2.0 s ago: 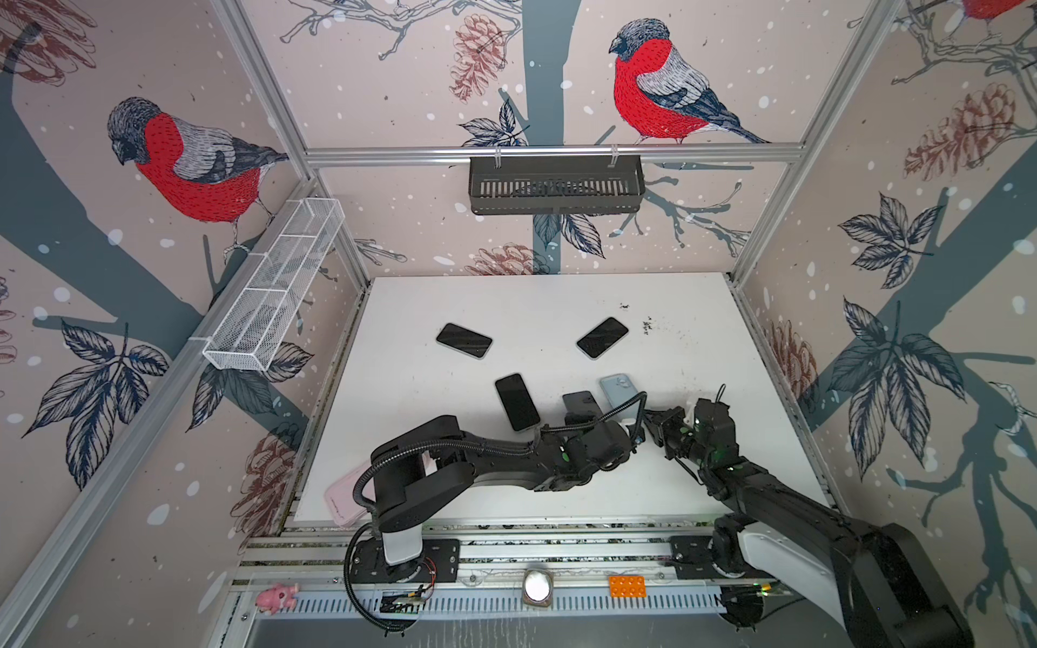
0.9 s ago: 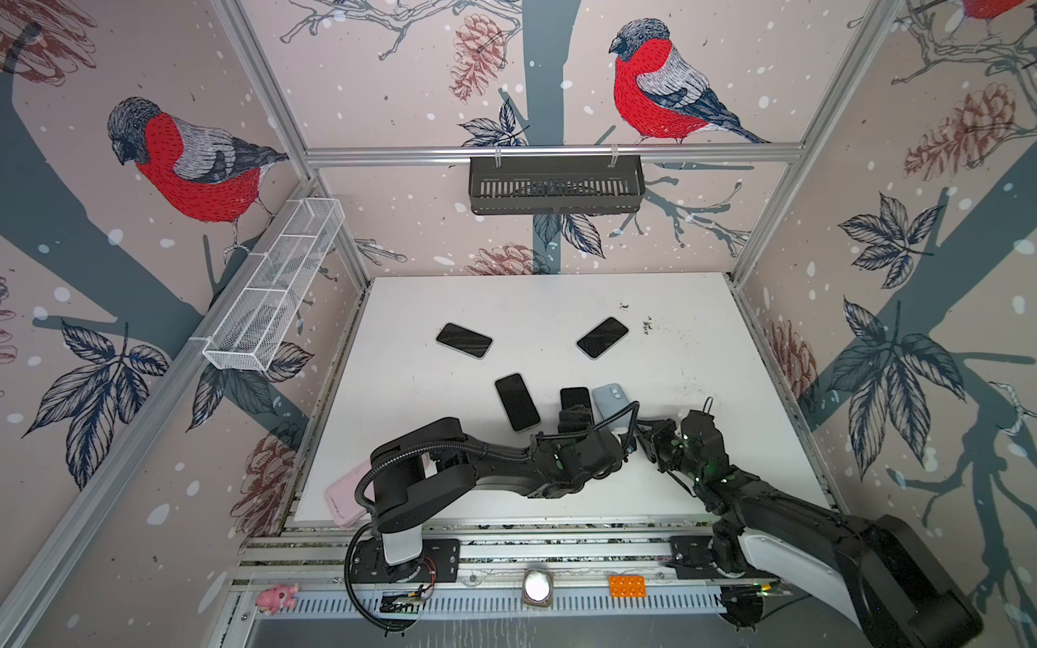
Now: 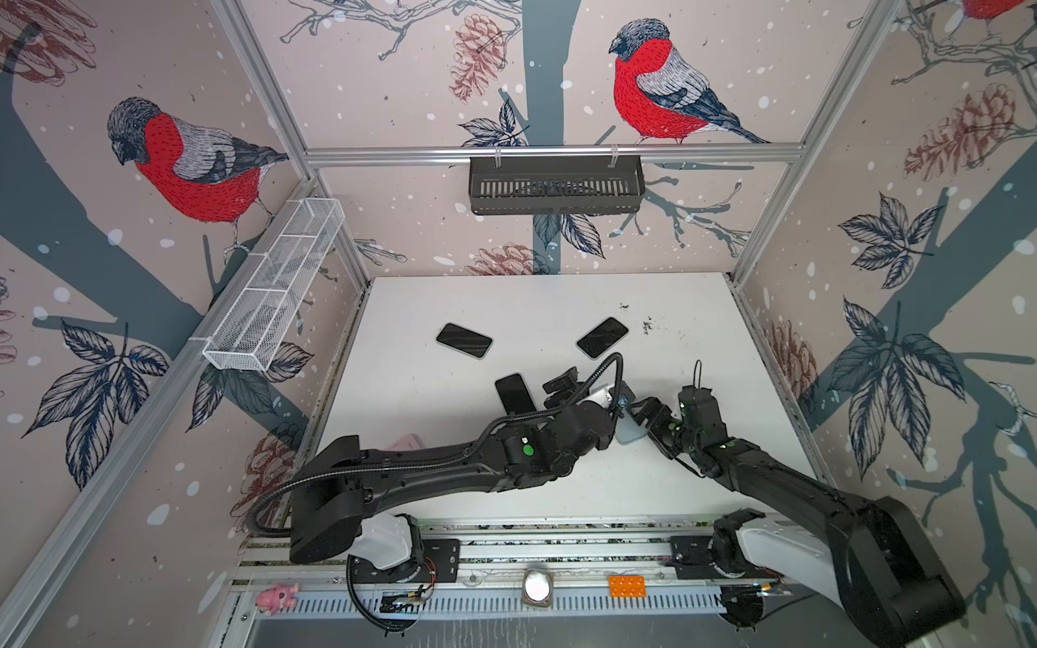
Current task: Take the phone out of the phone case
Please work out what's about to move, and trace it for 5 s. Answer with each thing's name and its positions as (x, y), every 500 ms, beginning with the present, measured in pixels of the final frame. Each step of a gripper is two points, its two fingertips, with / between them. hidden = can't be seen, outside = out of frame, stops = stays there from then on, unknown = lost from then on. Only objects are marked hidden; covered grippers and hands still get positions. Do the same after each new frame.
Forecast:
robot's left gripper: (575, 369)/(602, 406) (538, 367)/(581, 395) (534, 378)/(577, 403) (524, 381)/(568, 400) (509, 380)/(554, 394) (493, 386)/(539, 397) (489, 390)/(535, 401) (489, 391)/(534, 402) (502, 390)/(546, 402) (516, 361)/(553, 362) (534, 351)/(563, 346)
robot's right gripper: (628, 408)/(648, 431) (616, 410)/(636, 425) (605, 408)/(624, 422) (622, 386)/(648, 404) (620, 356)/(649, 374) (589, 340)/(619, 354) (576, 328)/(607, 337) (578, 332)/(608, 336) (586, 340)/(613, 343) (592, 350)/(617, 351) (589, 353)/(614, 351)

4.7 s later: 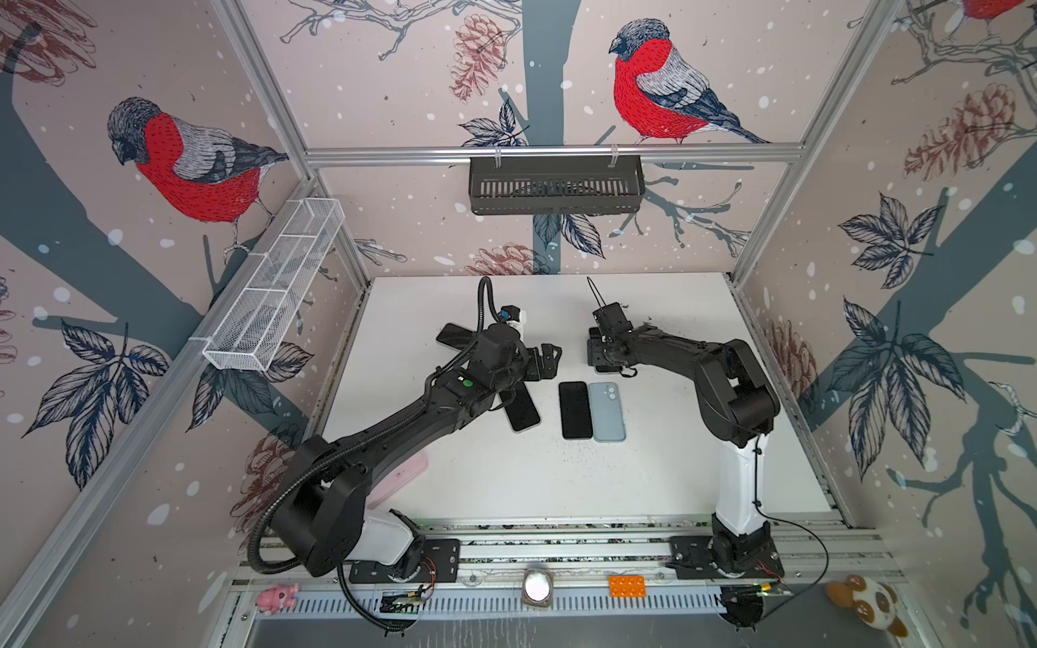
black phone: (599, 343) (590, 339) (579, 339) (568, 345) (562, 347) (559, 346) (548, 329) (545, 317) stops
light blue phone case: (599, 343) (590, 339) (579, 339) (568, 345) (562, 347) (559, 346) (548, 329) (545, 317) stops
robot's left gripper: (525, 352)/(560, 351) (542, 347)/(568, 341) (547, 349)/(568, 340) (547, 349)/(561, 341) (549, 348)/(555, 345) (552, 345)/(554, 344) (532, 328)/(533, 326) stops
robot's right gripper: (591, 355)/(617, 354) (584, 347)/(609, 344) (567, 347)/(591, 343) (556, 355)/(579, 349) (553, 361)/(575, 355) (554, 361)/(575, 355) (588, 349)/(613, 348) (591, 346)/(599, 346) (580, 347)/(582, 346) (569, 352)/(570, 351) (568, 351)/(568, 351)

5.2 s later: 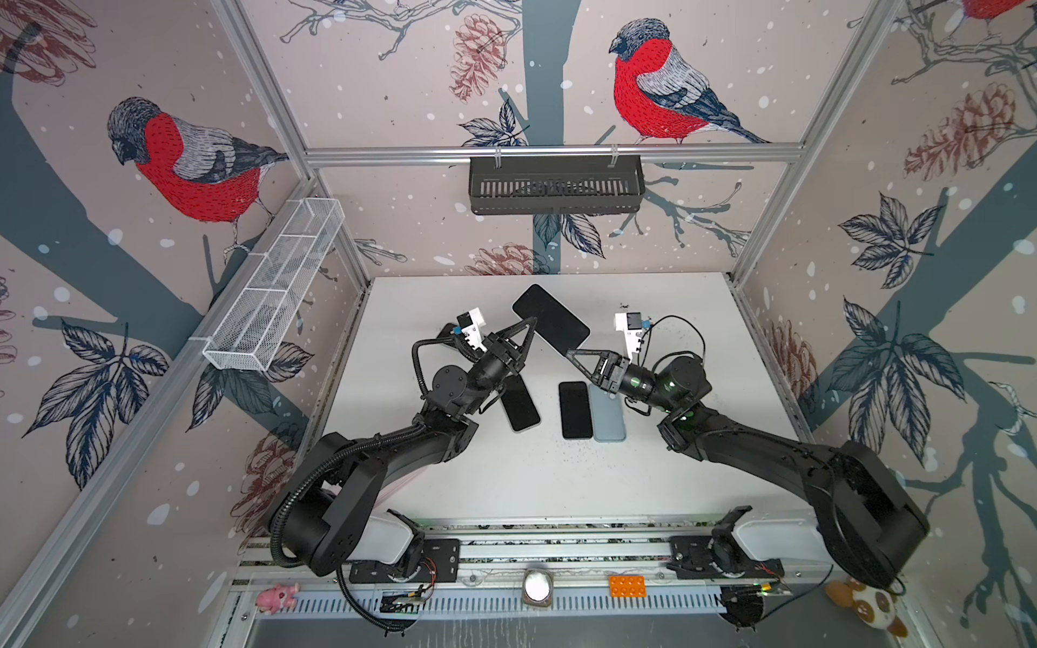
black phone: (551, 319) (557, 322) (561, 323) (564, 323) (567, 324) (568, 327) (570, 329) (570, 329) (570, 329) (570, 326) (569, 318)
light blue phone case: (551, 319) (557, 322) (561, 323) (564, 323) (567, 324) (568, 327) (570, 329) (570, 329) (570, 329) (570, 326) (569, 318)
robot's right gripper: (567, 353)/(567, 353) (570, 359)/(570, 358) (572, 362)/(573, 360) (576, 362)/(577, 358) (576, 366)/(579, 363) (606, 359)/(616, 348) (611, 350)/(612, 345) (607, 345)/(607, 343) (606, 344)/(605, 343) (605, 345)/(604, 344) (607, 333)/(606, 333)

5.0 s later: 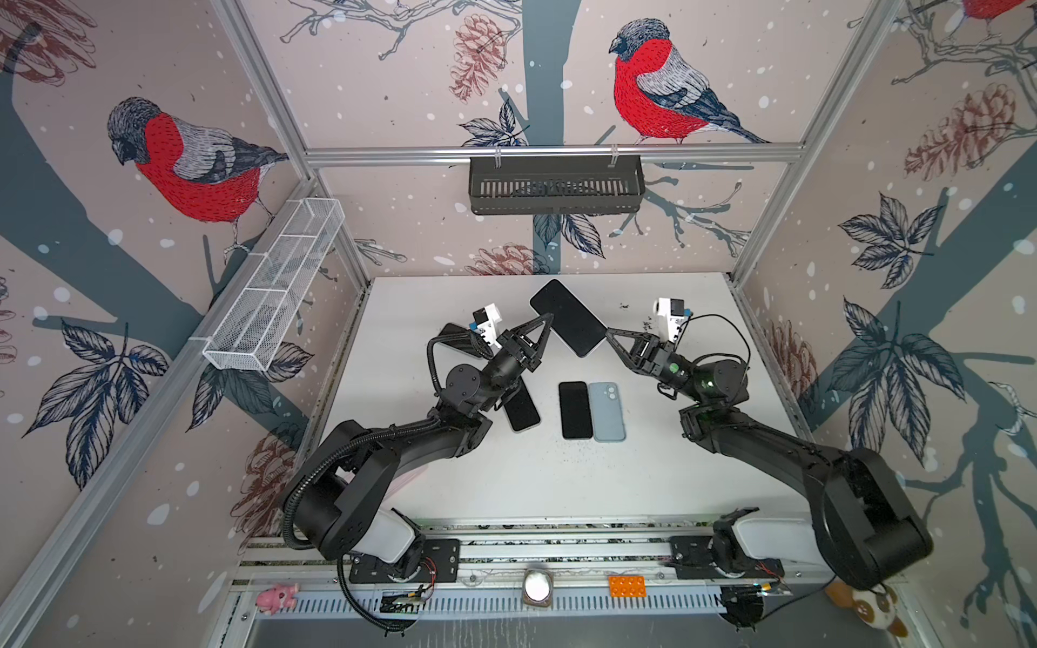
black phone: (569, 318) (569, 300) (569, 282) (569, 264) (569, 252) (567, 247) (565, 241) (569, 238) (576, 238) (579, 232) (587, 234)
light blue phone case: (569, 318) (569, 300) (569, 282) (569, 264) (569, 252) (567, 247) (565, 241) (569, 238) (576, 238) (579, 232) (587, 234)
robot's left gripper: (553, 318)/(552, 316) (551, 302)/(550, 300) (552, 282)/(551, 281) (555, 268)/(553, 267) (556, 258)/(555, 256) (554, 254)/(553, 253) (554, 249)/(552, 248) (556, 246)/(554, 244) (562, 244)/(560, 242) (562, 237)/(559, 236) (569, 237)/(568, 236)
robot's right gripper: (607, 331)/(606, 331) (606, 307)/(604, 308) (606, 280)/(604, 282) (610, 265)/(606, 267) (610, 250)/(605, 253) (607, 242)/(602, 245) (605, 235)/(599, 238) (609, 233)/(596, 238) (620, 237)/(600, 246) (623, 240)/(602, 252) (665, 268)/(650, 275)

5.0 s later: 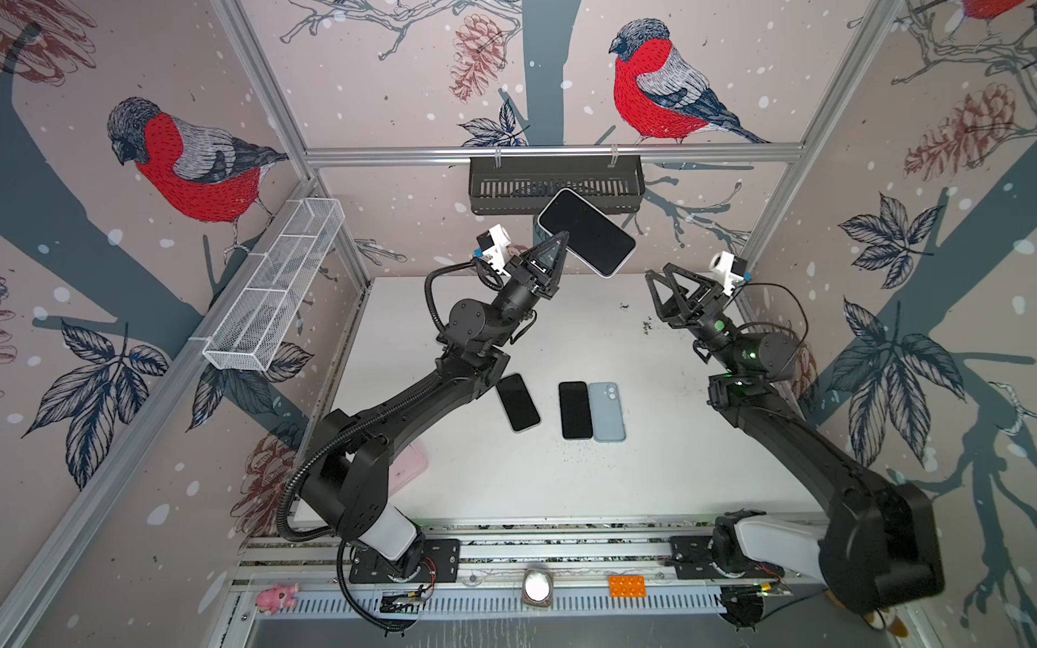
black phone: (587, 232) (598, 261) (599, 266) (601, 267) (608, 272) (614, 277) (616, 292) (616, 306) (616, 314) hidden (606, 316)
light blue phone case: (587, 232) (598, 261) (599, 266) (601, 267) (608, 272) (614, 277) (616, 292) (616, 306) (616, 314) hidden hidden
robot's left gripper: (567, 235)/(565, 233) (579, 261)/(579, 258) (581, 265)/(581, 263) (585, 267)/(584, 265) (586, 268)/(586, 266) (596, 275)/(596, 273) (593, 289)/(596, 280) (580, 298)/(593, 282) (603, 272)/(638, 280) (629, 305)/(658, 329) (621, 315)/(644, 337)
robot's right gripper: (666, 266)/(649, 273) (645, 291)/(637, 296) (634, 296)/(628, 301) (632, 297)/(626, 301) (633, 295)/(629, 300) (637, 293)/(634, 295) (638, 307)/(638, 308) (639, 317)/(639, 318) (636, 324)/(636, 326) stops

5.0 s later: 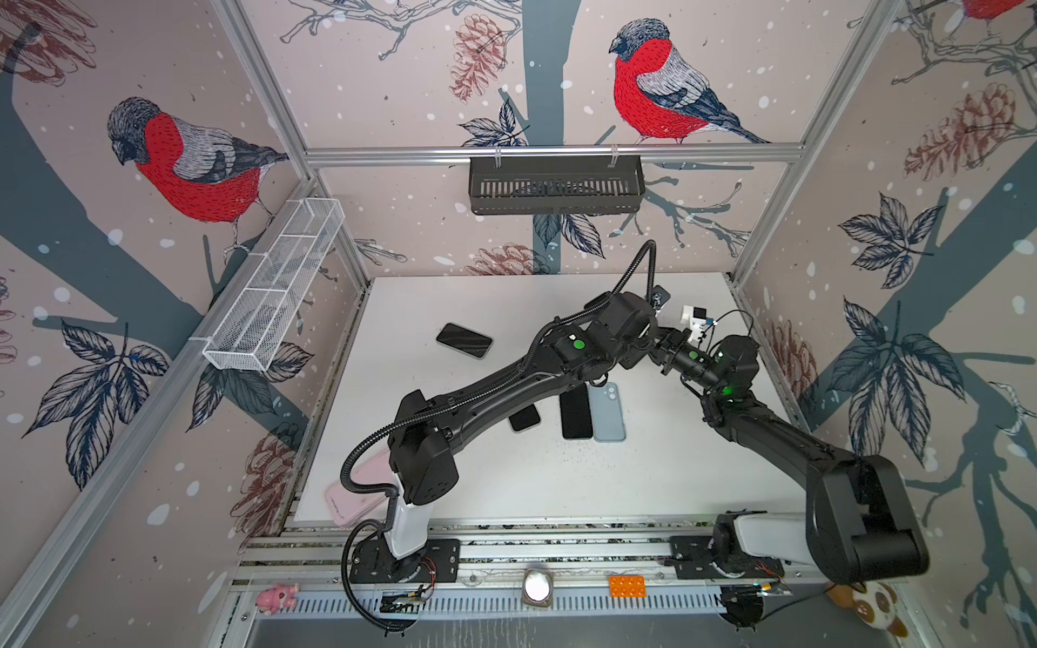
black phone: (606, 316) (601, 323) (599, 330) hidden (593, 321) (578, 335) (574, 345) (572, 355) stops
robot's left gripper: (621, 315)/(644, 337) (614, 318)/(631, 333) (616, 326)/(621, 331) (615, 317)/(618, 320) (599, 315)/(602, 319) (581, 329)/(583, 332) (574, 340)/(575, 343) (574, 349)/(575, 352) (576, 350)/(578, 359) (578, 355)/(581, 369) (578, 345)/(585, 370)
robot's right gripper: (635, 327)/(634, 328) (634, 328)/(634, 330) (632, 331)/(632, 332) (632, 344)/(631, 345) (635, 357)/(635, 359) (640, 354)/(641, 356) (627, 361)/(627, 363) (620, 360)/(620, 362) stops

